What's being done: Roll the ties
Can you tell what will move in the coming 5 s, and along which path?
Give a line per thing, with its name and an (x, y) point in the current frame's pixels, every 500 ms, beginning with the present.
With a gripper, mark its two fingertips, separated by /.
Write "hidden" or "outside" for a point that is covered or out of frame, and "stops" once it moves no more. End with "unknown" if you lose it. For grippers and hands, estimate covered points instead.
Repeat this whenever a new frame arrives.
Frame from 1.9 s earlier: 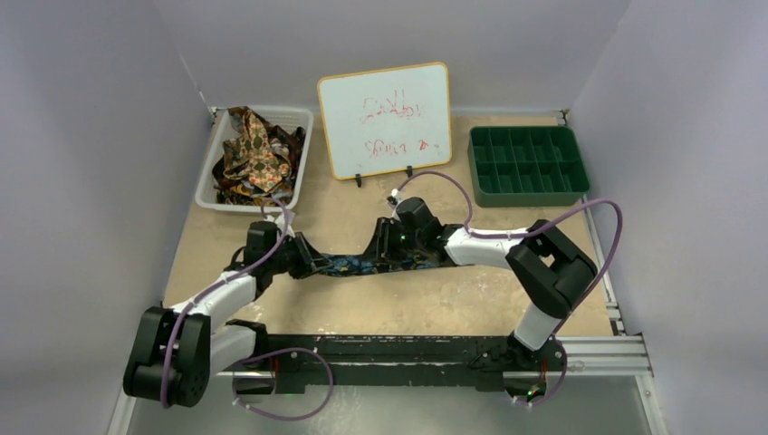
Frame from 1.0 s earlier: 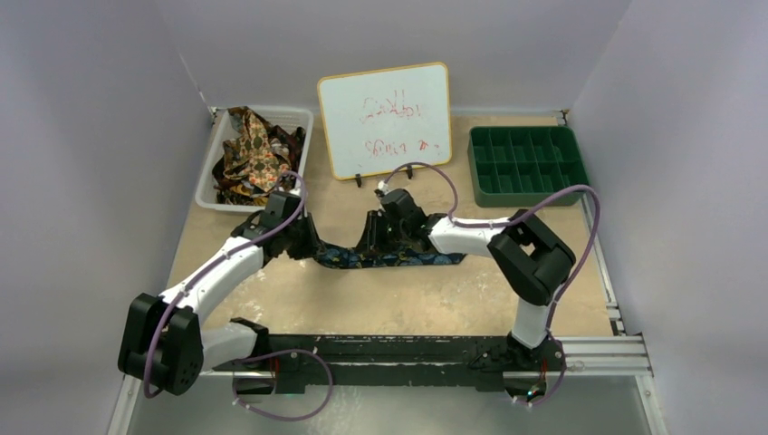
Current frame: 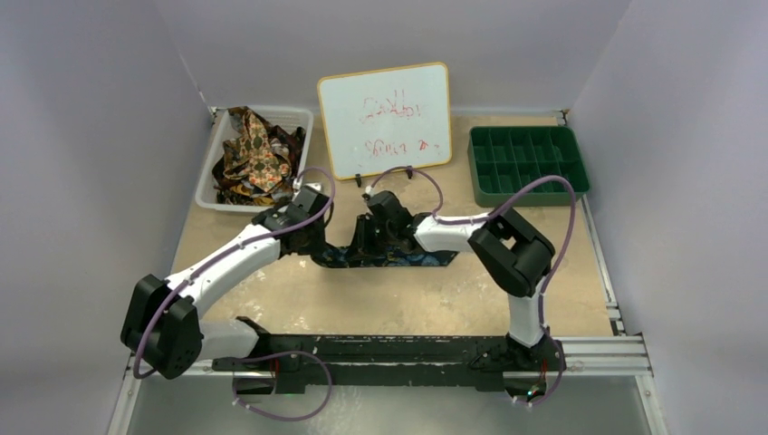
robot's left gripper: (316, 249)/(321, 248) (320, 245)/(325, 246) (337, 244)/(342, 245) (360, 250)/(374, 254) (352, 232)/(370, 232) (310, 249)/(326, 242) (306, 251)/(321, 244) (310, 253)/(324, 245) (311, 269)/(324, 260) stops
robot's right gripper: (347, 255)/(350, 256) (377, 245)/(381, 246) (406, 232)/(410, 233) (408, 234)/(413, 237) (394, 221)/(412, 224) (350, 248)/(366, 223) (343, 268)/(351, 238) (342, 267)/(345, 244) (349, 275)/(350, 256) (348, 278)/(352, 248) (375, 216)/(401, 200)

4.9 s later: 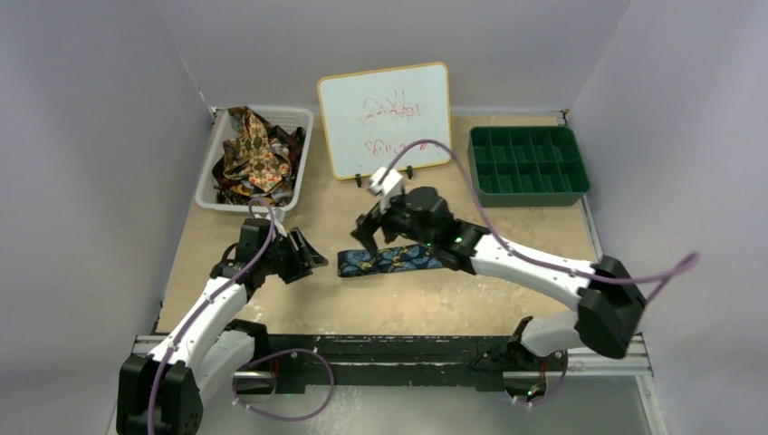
robot's left gripper: (313, 270)/(326, 261) (314, 268)/(328, 260) (314, 267)/(328, 259) (316, 267)/(329, 259) (320, 265)/(333, 258) (326, 262)/(339, 255) (334, 257)/(345, 251) (337, 259)/(348, 253) stops
robot's right gripper: (353, 230)/(376, 205) (382, 229)/(407, 229) (374, 250)/(392, 256) (368, 255)/(380, 259) (370, 258)/(377, 261) stops

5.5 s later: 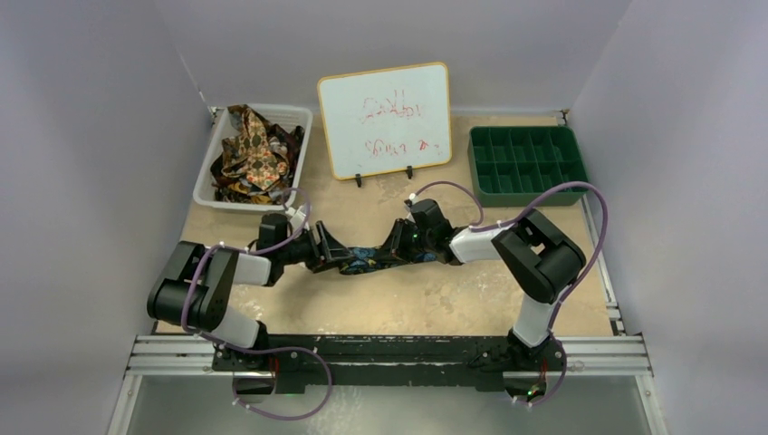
blue floral tie: (392, 256) (390, 256) (389, 256) (385, 255) (381, 255) (377, 254) (374, 252) (372, 251) (371, 250) (376, 251) (381, 249)
robot's left gripper: (343, 261)/(353, 253) (349, 267)/(357, 258) (349, 265)/(358, 254) (351, 265)/(353, 261) (340, 262)/(345, 259) (331, 257)/(337, 255) (326, 246)/(333, 245) (321, 241)/(329, 241) (328, 240)/(335, 241) (347, 240)/(365, 245) (373, 238)/(398, 243)
robot's right gripper: (375, 257)/(377, 259) (373, 257)/(376, 258) (374, 257)/(377, 258) (374, 257)/(377, 258) (383, 244)/(389, 245) (389, 252)/(395, 253) (384, 247)/(392, 248) (368, 249)/(372, 250) (383, 245)/(387, 247) (407, 246)/(412, 248) (412, 239)/(421, 244)

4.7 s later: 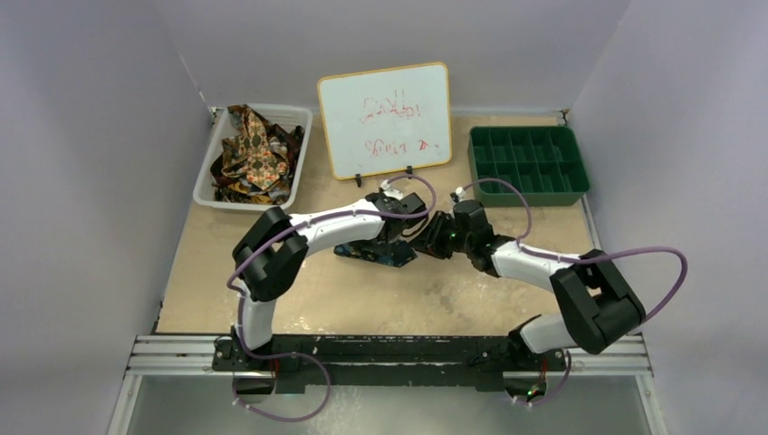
robot's left gripper: (355, 243)/(375, 249) (363, 231)/(389, 233) (331, 240)/(353, 236) (337, 237)/(356, 233) (344, 242)/(361, 238) (352, 250)/(367, 245) (357, 249)/(367, 244) (357, 245)/(363, 243) (351, 241)/(357, 239) (352, 240)/(360, 241) (351, 234)/(360, 236)
robot's right gripper: (409, 243)/(415, 246) (409, 239)/(421, 245) (384, 238)/(394, 242) (383, 243)/(389, 245) (386, 244)/(391, 246) (385, 245)/(390, 247) (385, 246)/(389, 248) (391, 241)/(397, 243) (400, 245)/(403, 245) (396, 254)/(401, 254) (412, 245)/(419, 247)

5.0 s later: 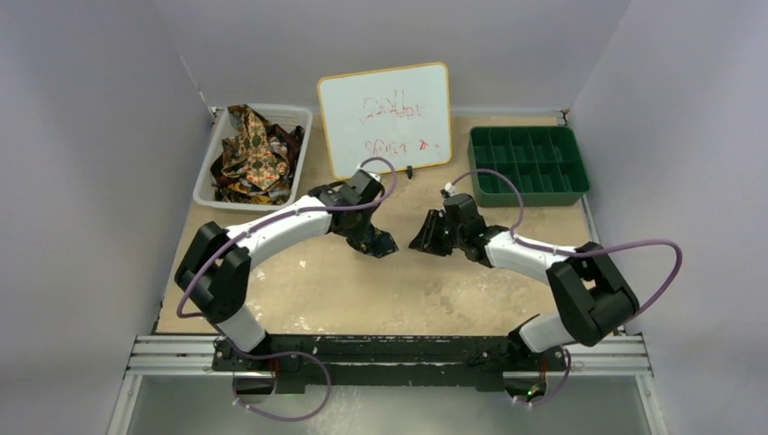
blue floral tie: (374, 242) (384, 244) (392, 246) (394, 246) hidden hidden hidden hidden (412, 251) stops
robot's left gripper: (351, 234)/(360, 236) (363, 234)/(372, 237) (371, 235)/(379, 238) (367, 237)/(376, 239) (365, 237)/(373, 239) (365, 233)/(373, 235) (378, 236)/(386, 239) (390, 242)/(398, 247) (403, 249)/(419, 264) (415, 246)/(435, 265) (381, 223)/(402, 233)
robot's right gripper: (411, 245)/(417, 247) (419, 247)/(425, 249) (413, 254)/(417, 256) (403, 252)/(404, 253) (395, 239)/(396, 239) (398, 249)/(398, 249) (398, 252)/(400, 254) (421, 248)/(429, 254) (446, 242)/(455, 250) (440, 230)/(454, 239) (428, 241)/(444, 251)

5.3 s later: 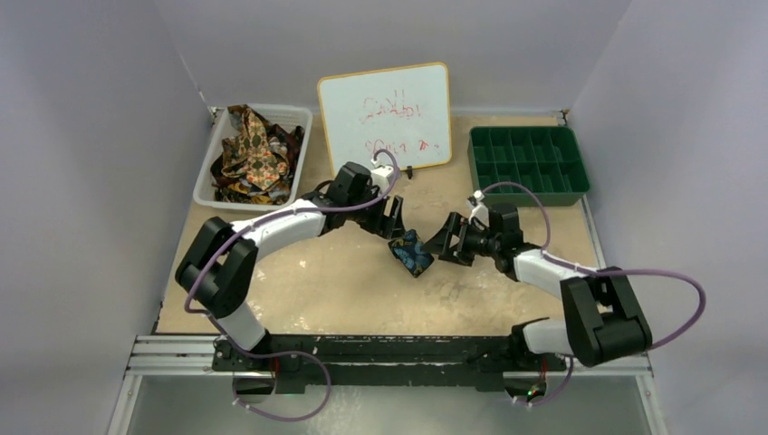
robot's left gripper: (387, 225)/(406, 234) (391, 231)/(406, 238) (397, 243)/(409, 248) (400, 252)/(409, 254) (403, 255)/(411, 255) (408, 260)/(412, 260) (409, 257)/(412, 258) (405, 254)/(405, 256) stops
robot's right gripper: (421, 248)/(438, 255) (419, 256)/(431, 262) (420, 258)/(428, 262) (420, 259)/(427, 262) (419, 261)/(425, 264) (418, 262)/(423, 265) (415, 239)/(429, 242) (416, 239)/(422, 230) (406, 248)/(410, 235) (398, 259)/(399, 249) (396, 261)/(397, 251)

